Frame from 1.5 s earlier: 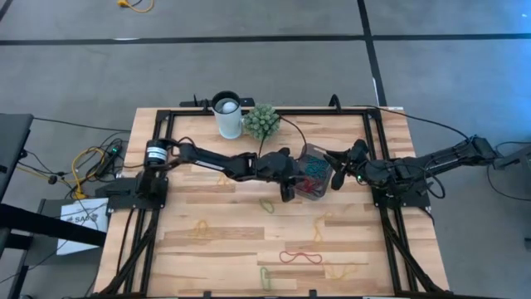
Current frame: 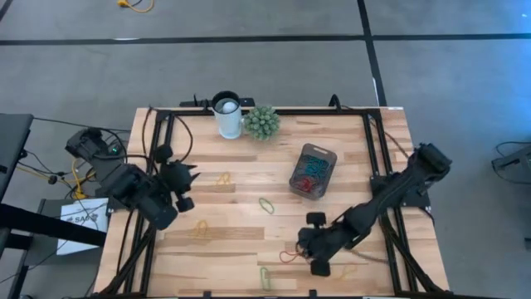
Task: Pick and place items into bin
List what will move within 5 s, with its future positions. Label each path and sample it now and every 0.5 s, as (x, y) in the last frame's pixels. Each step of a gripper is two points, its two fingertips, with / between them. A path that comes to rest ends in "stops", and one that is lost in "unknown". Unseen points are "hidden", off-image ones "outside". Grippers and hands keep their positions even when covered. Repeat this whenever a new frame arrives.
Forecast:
robot's left gripper: (196, 166)/(198, 172) (199, 177)/(201, 182) (200, 179)/(202, 184) (201, 179)/(203, 185) (202, 180)/(203, 185) (202, 180)/(204, 186) (202, 181)/(204, 186) (203, 182)/(205, 187) (205, 185)/(207, 190) (205, 185)/(207, 190) (205, 190)/(206, 195)
robot's right gripper: (302, 252)/(301, 247) (304, 262)/(305, 258) (303, 254)/(303, 249) (300, 255)/(301, 250) (301, 255)/(302, 251) (304, 258)/(305, 254) (302, 254)/(302, 250) (298, 248)/(298, 248) (314, 198)/(314, 198) (306, 167)/(306, 167) (316, 173)/(316, 173)

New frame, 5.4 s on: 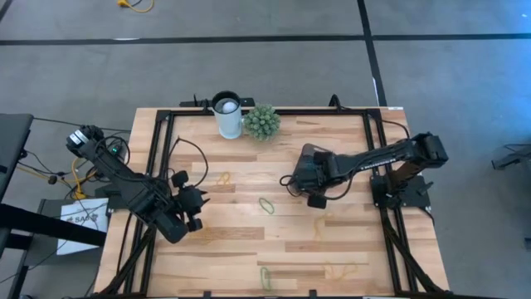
robot's left gripper: (207, 193)/(209, 198) (208, 193)/(210, 198) (208, 193)/(210, 198) (208, 193)/(210, 198) (198, 170)/(201, 176) (206, 183)/(209, 188) (215, 174)/(219, 177) (228, 175)/(232, 177) (235, 176)/(235, 176) (270, 182)/(270, 182) (230, 170)/(231, 171)
robot's right gripper: (314, 181)/(314, 181) (315, 191)/(315, 191) (313, 188)/(314, 185) (319, 190)/(319, 186) (331, 178)/(332, 173) (321, 208)/(321, 204) (314, 221)/(314, 217) stops

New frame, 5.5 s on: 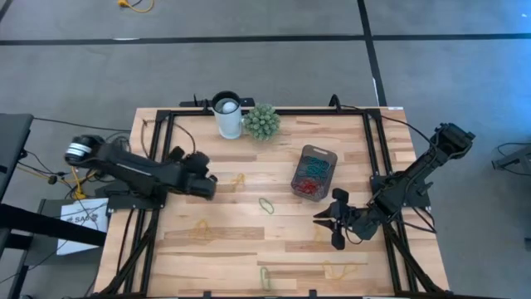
yellow rubber band: (238, 181) hidden hidden hidden (302, 179) (301, 168) (302, 174) (303, 180) stops
robot's left gripper: (199, 157)/(203, 160) (229, 176)/(232, 180) (243, 178)/(246, 182) (257, 180)/(257, 181) (290, 171)/(290, 171) (298, 167)/(298, 167) (297, 169)/(297, 169) (300, 173)/(300, 178) (276, 175)/(276, 181) (207, 187)/(209, 193) (202, 212)/(203, 217)
robot's right gripper: (314, 221)/(314, 217) (312, 217)/(312, 213) (311, 215)/(312, 212) (311, 215)/(312, 211) (313, 224)/(313, 220) (322, 240)/(322, 237) (322, 239)/(322, 236) (322, 239)/(322, 235) (323, 239)/(322, 235) (320, 228)/(320, 225) (314, 219)/(315, 215)

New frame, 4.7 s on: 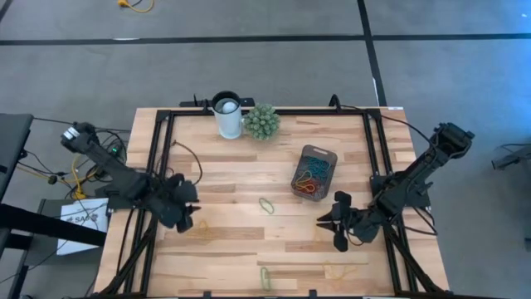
yellow rubber band: (200, 229) (200, 229) (200, 229) (225, 212) (250, 195) (298, 184) (309, 183) (307, 182) stops
robot's left gripper: (199, 201)/(201, 207) (202, 214)/(203, 219) (201, 217)/(202, 222) (216, 220)/(216, 221) (250, 190)/(250, 190) (300, 177)/(300, 177) (312, 173)/(312, 173) (305, 173)/(305, 174) (307, 170)/(307, 173) (297, 155)/(297, 158) (260, 142)/(260, 146)
robot's right gripper: (317, 224)/(317, 221) (314, 218)/(314, 214) (314, 218)/(314, 214) (314, 218)/(314, 214) (314, 217)/(314, 213) (314, 223)/(315, 220) (320, 238)/(320, 235) (318, 239)/(319, 236) (318, 239)/(318, 236) (314, 233)/(315, 230) (325, 231)/(325, 228)

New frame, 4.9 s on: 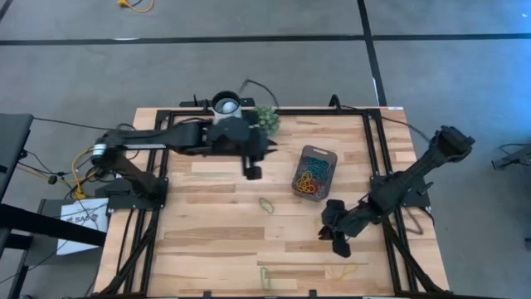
yellow rubber band: (340, 271) (340, 271) (340, 271) (340, 271) (340, 271) hidden hidden hidden hidden hidden (319, 236)
robot's left gripper: (276, 145)/(277, 149) (230, 153)/(230, 157) (221, 168)/(222, 171) stops
robot's right gripper: (318, 238)/(318, 235) (329, 205)/(330, 201) (322, 227)/(323, 224) (328, 254)/(329, 250) (333, 262)/(334, 258) (335, 266)/(336, 262) (338, 273)/(338, 269) (334, 278)/(335, 275) (333, 275)/(333, 275) (328, 248)/(328, 248) (321, 185)/(321, 185)

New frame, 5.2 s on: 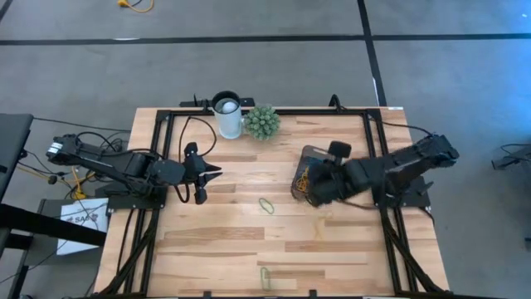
robot's left gripper: (221, 169)/(222, 173) (220, 170)/(221, 173) (220, 170)/(221, 173) (220, 170)/(221, 173) (221, 171)/(222, 174) (230, 178)/(230, 181) stops
robot's right gripper: (321, 166)/(321, 166) (318, 171)/(318, 171) (318, 178)/(319, 176) (322, 190)/(323, 186) (316, 216)/(316, 211) (321, 229)/(320, 224) (317, 223)/(316, 219) stops

